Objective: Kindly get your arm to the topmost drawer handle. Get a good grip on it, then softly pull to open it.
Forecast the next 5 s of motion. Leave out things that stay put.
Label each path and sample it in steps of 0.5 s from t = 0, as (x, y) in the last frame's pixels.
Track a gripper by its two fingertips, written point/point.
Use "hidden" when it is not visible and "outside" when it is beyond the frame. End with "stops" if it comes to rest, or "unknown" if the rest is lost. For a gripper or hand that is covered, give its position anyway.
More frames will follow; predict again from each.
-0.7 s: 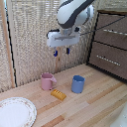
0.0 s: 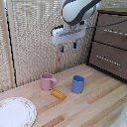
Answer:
gripper: (74, 47)/(63, 50) (82, 44)/(72, 49) (89, 41)/(79, 48) (91, 38)/(82, 46) (93, 36)/(85, 46) (99, 37)/(92, 48) (108, 35)/(101, 46) (119, 26)/(112, 37) (124, 24)/(117, 36) (118, 30)/(113, 39) (117, 31)/(116, 33)

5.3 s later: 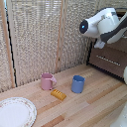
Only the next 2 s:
brown fabric drawer: (111, 33) (109, 35) (107, 38) (106, 40) (106, 40)
gripper: (112, 33)/(111, 35) (108, 34)/(108, 36) (103, 37)/(102, 39) (100, 40)/(99, 45) (100, 35)/(96, 47)

